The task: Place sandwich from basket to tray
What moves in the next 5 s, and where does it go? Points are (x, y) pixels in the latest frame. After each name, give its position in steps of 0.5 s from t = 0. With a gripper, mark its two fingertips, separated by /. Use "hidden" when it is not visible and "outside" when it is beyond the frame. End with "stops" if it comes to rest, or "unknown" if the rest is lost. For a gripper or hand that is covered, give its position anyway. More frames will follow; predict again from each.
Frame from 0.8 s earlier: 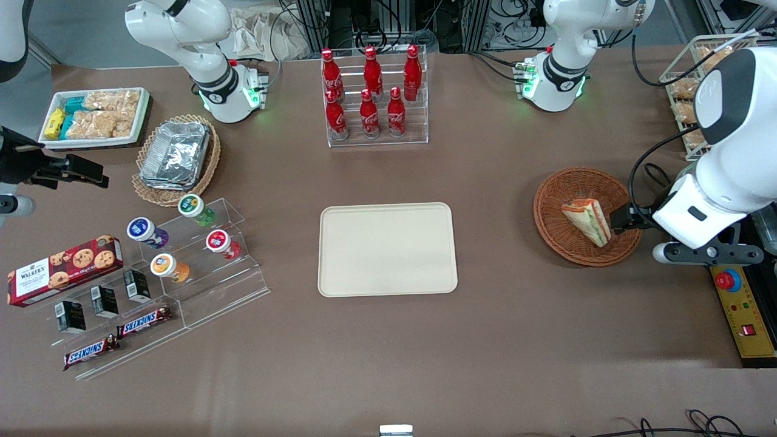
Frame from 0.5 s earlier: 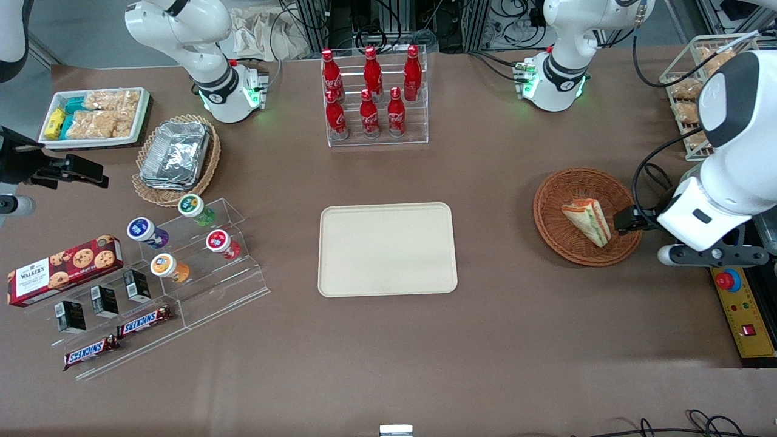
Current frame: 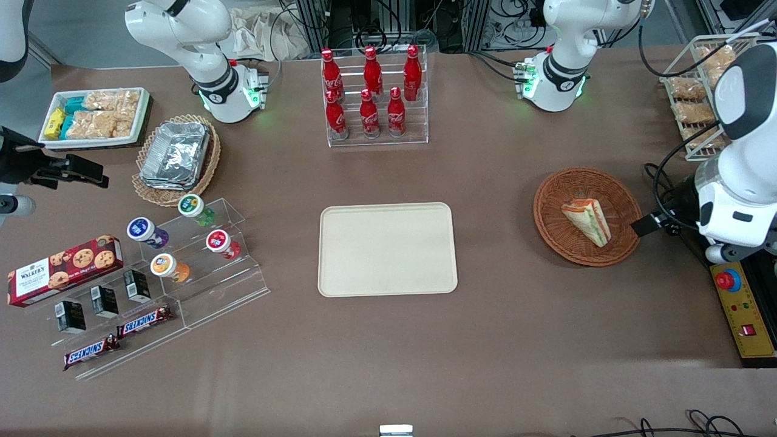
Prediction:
triangular sandwich: (588, 221) (588, 221) (588, 221) (588, 221) (592, 220) (617, 217) (641, 214) (611, 221) (515, 244) (443, 255) (434, 257)
gripper: (637, 232)/(677, 211) (610, 237)/(627, 206) (602, 227)/(616, 197) (588, 228)/(603, 200) (583, 220)/(599, 195) (589, 220)/(596, 209) (632, 214)/(637, 208) (626, 213)/(634, 207) (501, 233)/(510, 230) (435, 243)/(443, 243) (429, 245)/(436, 245)

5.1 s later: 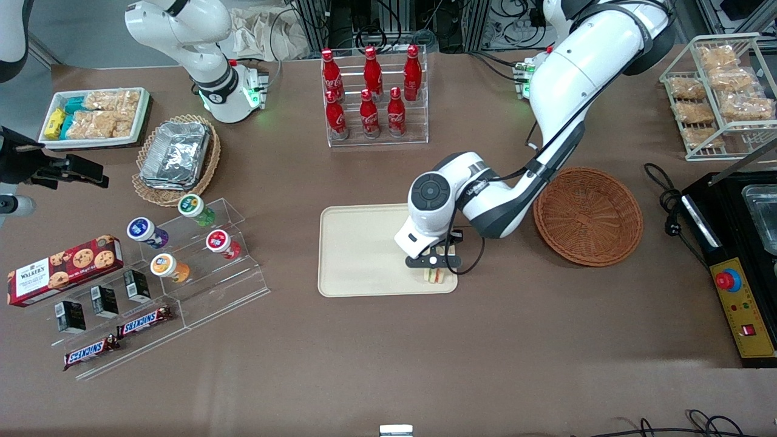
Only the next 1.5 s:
gripper: (432, 247)/(439, 247) (423, 250)/(452, 249) (419, 262)/(455, 258) (489, 265)/(528, 250)

